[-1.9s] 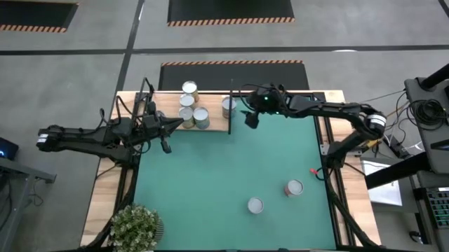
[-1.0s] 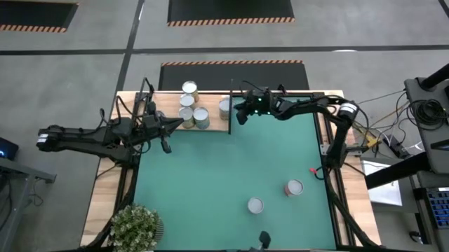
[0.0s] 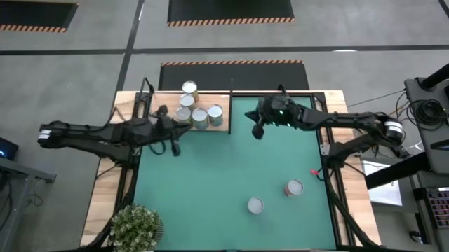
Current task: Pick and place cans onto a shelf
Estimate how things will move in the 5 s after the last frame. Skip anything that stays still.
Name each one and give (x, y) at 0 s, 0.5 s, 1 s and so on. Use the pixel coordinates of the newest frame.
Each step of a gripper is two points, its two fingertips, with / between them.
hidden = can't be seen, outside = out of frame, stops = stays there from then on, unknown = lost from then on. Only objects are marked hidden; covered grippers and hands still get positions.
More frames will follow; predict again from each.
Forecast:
grey-label tin can: (215, 115) (215, 115) (215, 114) (211, 112) (208, 110) (206, 108) (204, 106) stops
robot's left gripper: (193, 125)/(193, 125) (212, 117)/(212, 117) (217, 109)/(217, 109) (211, 101)/(211, 101) (205, 98)/(205, 98) (203, 98)/(203, 98) (199, 100)/(199, 100) (173, 110)/(173, 110) stops
robot's right gripper: (243, 111)/(243, 111) (252, 123)/(252, 123) stops

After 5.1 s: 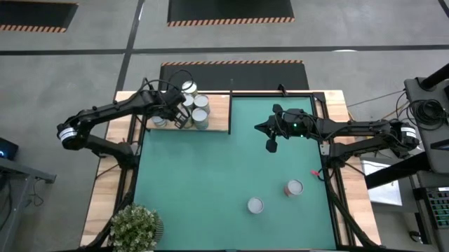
robot's left gripper: (175, 112)/(175, 112) (175, 112)/(175, 112) (201, 129)/(201, 129) (205, 131)/(205, 131) (202, 124)/(202, 124) (204, 128)/(204, 128) (201, 124)/(201, 124) (200, 122)/(200, 122) (215, 140)/(215, 140) (202, 150)/(202, 150) (195, 145)/(195, 145)
robot's right gripper: (253, 126)/(253, 126) (253, 126)/(253, 126) (253, 126)/(253, 126) (253, 126)/(253, 126) (253, 126)/(253, 126) (253, 126)/(253, 126) (253, 126)/(253, 126) (253, 126)/(253, 126) (253, 126)/(253, 126) (252, 142)/(252, 142) (263, 171)/(263, 171)

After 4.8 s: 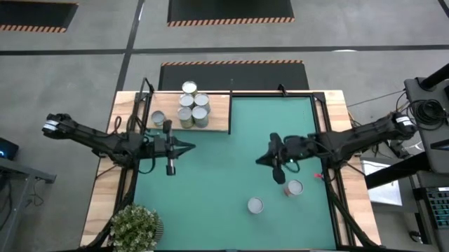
robot's left gripper: (195, 145)/(195, 145) (195, 144)/(195, 144) (195, 143)/(195, 143) (195, 143)/(195, 143) (195, 143)/(195, 143) (195, 143)/(195, 143) (195, 143)/(195, 143) (195, 143)/(195, 143) (195, 143)/(195, 143) (195, 142)/(195, 142) (188, 135)/(188, 135)
robot's right gripper: (255, 162)/(255, 162) (284, 175)/(284, 175) (286, 178)/(286, 178) (294, 181)/(294, 181) (294, 184)/(297, 181) (292, 195)/(301, 183) (291, 198)/(301, 185) (287, 202)/(298, 190) (289, 202)/(297, 192) (283, 200)/(290, 188) (269, 181)/(275, 169)

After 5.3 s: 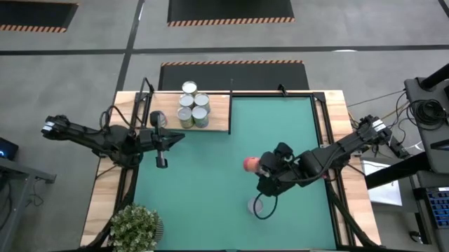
orange-label can: (254, 165) (244, 165) (234, 165) (220, 153) (211, 128) (213, 115) hidden hidden hidden hidden hidden
robot's right gripper: (256, 176)/(262, 163) (250, 174)/(256, 160) (236, 176)/(240, 161) (224, 165)/(226, 150) (214, 134)/(217, 119) (215, 122)/(218, 108) (217, 127)/(220, 114) (218, 129)/(220, 115) (217, 130)/(218, 117) (217, 128)/(218, 115) (218, 126)/(219, 113)

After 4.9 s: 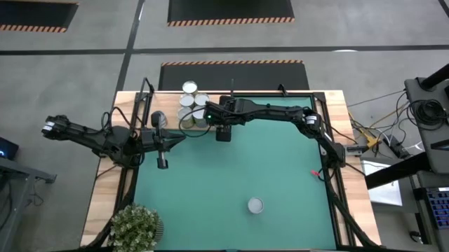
robot's right gripper: (217, 126)/(219, 113) (217, 126)/(219, 113) (217, 127)/(219, 112) (217, 127)/(219, 111) (213, 122)/(214, 108) (215, 117)/(215, 116) (214, 118)/(214, 118) (213, 114)/(213, 114) (214, 119)/(214, 119) (226, 154)/(226, 154) (242, 174)/(242, 174)

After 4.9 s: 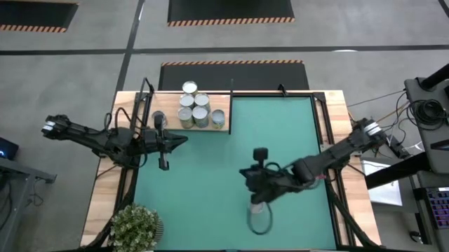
robot's left gripper: (188, 138)/(188, 138) (204, 150)/(204, 150) (229, 166)/(229, 166) (238, 191)/(238, 191) (242, 192)/(243, 197) (244, 186)/(246, 204) (259, 193)/(258, 212) (256, 192)/(253, 210) (257, 195)/(255, 212) (257, 199)/(256, 218) (259, 199)/(259, 218)
robot's right gripper: (238, 172)/(238, 172) (262, 162)/(262, 162) (285, 149)/(285, 149) stops

